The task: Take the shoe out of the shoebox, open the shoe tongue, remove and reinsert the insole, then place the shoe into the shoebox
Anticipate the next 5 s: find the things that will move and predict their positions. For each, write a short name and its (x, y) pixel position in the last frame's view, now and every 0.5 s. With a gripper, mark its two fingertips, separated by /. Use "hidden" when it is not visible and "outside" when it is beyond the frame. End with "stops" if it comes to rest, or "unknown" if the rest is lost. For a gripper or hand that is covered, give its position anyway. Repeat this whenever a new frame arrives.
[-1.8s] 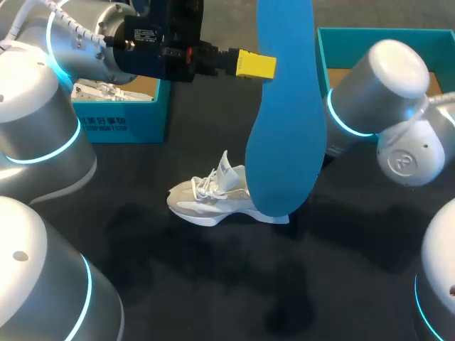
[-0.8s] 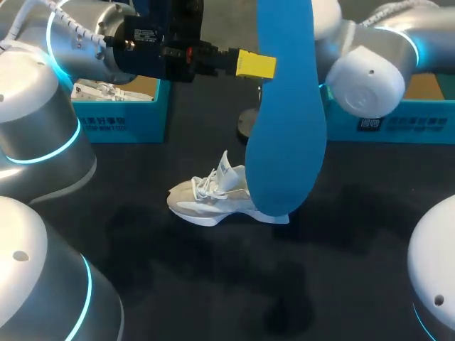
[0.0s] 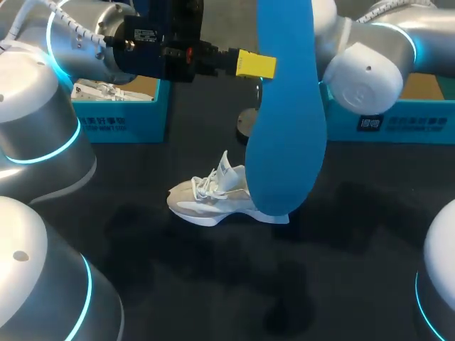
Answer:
white sneaker: (229, 195) (229, 195) (229, 195) (229, 195) (229, 195) (228, 195) (225, 191) (231, 184) (240, 176) (245, 171) (237, 170)
robot's right gripper: (276, 186)/(278, 154) (276, 186)/(278, 154) (275, 182)/(276, 149) (258, 181)/(260, 150) (253, 192)/(255, 163) (255, 182)/(256, 175) (256, 179)/(257, 178) (245, 185)/(246, 184) (255, 183)/(257, 183) (256, 180)/(258, 181) (251, 178)/(253, 178)

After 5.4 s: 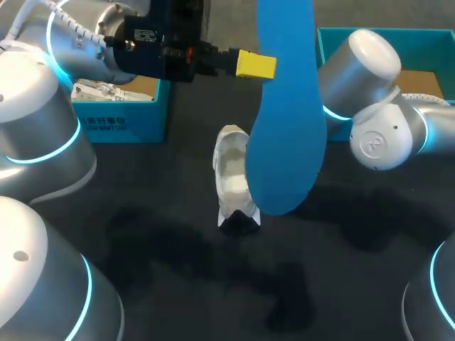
blue and black insole: (287, 101) (287, 101) (287, 101) (287, 101) (287, 101) (279, 98) (271, 95) (242, 84) (226, 73) (226, 78) (229, 82)
robot's left gripper: (277, 67)/(276, 67) (277, 67)/(276, 67) (277, 67)/(276, 67) (277, 67)/(276, 67) (277, 67)/(276, 67) (277, 67)/(276, 67) (272, 70)/(271, 70) (228, 81)/(227, 82) (217, 65)/(217, 67) (215, 74)/(215, 76) (216, 93)/(215, 94)
robot's right gripper: (246, 176)/(254, 177) (236, 167)/(266, 172) (233, 158)/(263, 166) (241, 101)/(265, 120) (256, 54)/(273, 81) (268, 40)/(278, 71) stops

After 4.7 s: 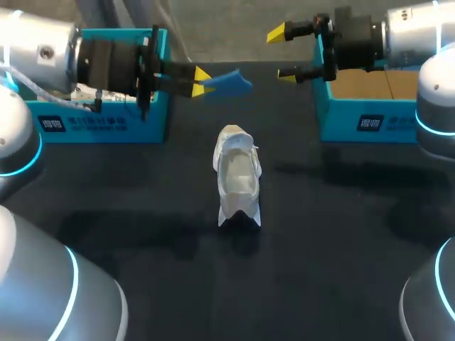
blue and black insole: (226, 84) (230, 81) (235, 78) (239, 76) (244, 76) (250, 76) (247, 84) (245, 91) (244, 98) (243, 102) (243, 103)
robot's left gripper: (216, 84)/(215, 86) (214, 92)/(214, 93) (218, 82)/(218, 83) (232, 83)/(232, 84) (239, 81)/(239, 82) (243, 79)/(239, 89) (234, 56)/(216, 87) (229, 34)/(200, 60) (236, 41)/(197, 54) (254, 29)/(210, 38) (262, 29)/(217, 32)
robot's right gripper: (268, 40)/(278, 72) (268, 40)/(278, 71) (266, 43)/(275, 76) (248, 47)/(256, 74) (253, 62)/(254, 66) (254, 67)/(255, 68) (254, 74)/(254, 76) (250, 81)/(251, 83) (249, 88)/(250, 90) stops

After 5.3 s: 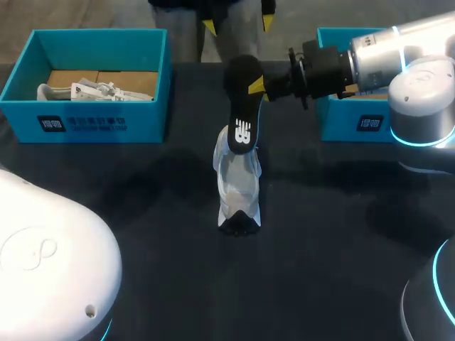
blue and black insole: (244, 102) (245, 99) (253, 96) (256, 90) (258, 84) (257, 79) (255, 78) (252, 84) (248, 85) stops
robot's left gripper: (263, 28)/(219, 32) (265, 26)/(220, 32) (249, 37)/(208, 49) (233, 47)/(199, 67) (227, 56)/(202, 81) (230, 58)/(215, 86) (232, 66)/(230, 85) (237, 71)/(237, 83) (244, 67)/(245, 77) (246, 70)/(246, 72) (246, 73)/(246, 75)
robot's right gripper: (249, 91)/(250, 93) (251, 89)/(251, 90) (257, 85)/(258, 86) (261, 79)/(262, 80) (264, 72)/(265, 73) (262, 67)/(263, 68) (261, 66)/(261, 68) (257, 72)/(258, 73) (251, 74)/(252, 75) (250, 71)/(251, 74) (269, 62)/(277, 89)

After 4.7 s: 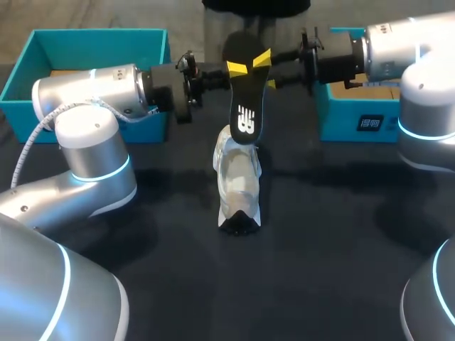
blue and black insole: (246, 86) (246, 89) (246, 89) (238, 97) (228, 107) (224, 117) (226, 128) (226, 135) (226, 141) (225, 147) (222, 150)
robot's left gripper: (246, 71)/(246, 73) (246, 73)/(247, 75) (246, 73)/(246, 76) (239, 83)/(239, 85) (232, 96)/(232, 99) (234, 117)/(234, 120) (235, 131)/(235, 133) (237, 138)/(237, 140) (241, 149)/(241, 152) (238, 154)/(238, 156) (229, 155)/(229, 158)
robot's right gripper: (254, 65)/(257, 77) (279, 62)/(290, 96) (282, 62)/(294, 96) (286, 70)/(298, 105) (289, 98)/(303, 133) (290, 130)/(305, 165) (287, 152)/(302, 186) (277, 158)/(292, 191) (268, 156)/(282, 189) (265, 160)/(280, 192) (272, 160)/(287, 193)

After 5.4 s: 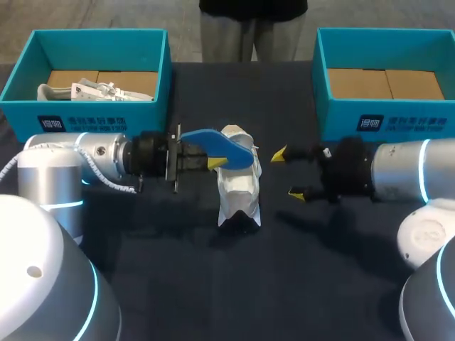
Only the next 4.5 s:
blue and black insole: (218, 150) (222, 146) (225, 143) (229, 143) (231, 143) (230, 143) (232, 146) (234, 147) (234, 150) (233, 154)
robot's left gripper: (227, 155)/(227, 157) (230, 152)/(230, 154) (234, 150)/(234, 152) (239, 149)/(239, 151) (240, 150)/(240, 152) (240, 148)/(239, 151) (241, 153)/(241, 155) (243, 153)/(243, 156) (242, 155)/(242, 157) (239, 158)/(239, 160)
robot's right gripper: (274, 159)/(290, 188) (268, 170)/(284, 198) stops

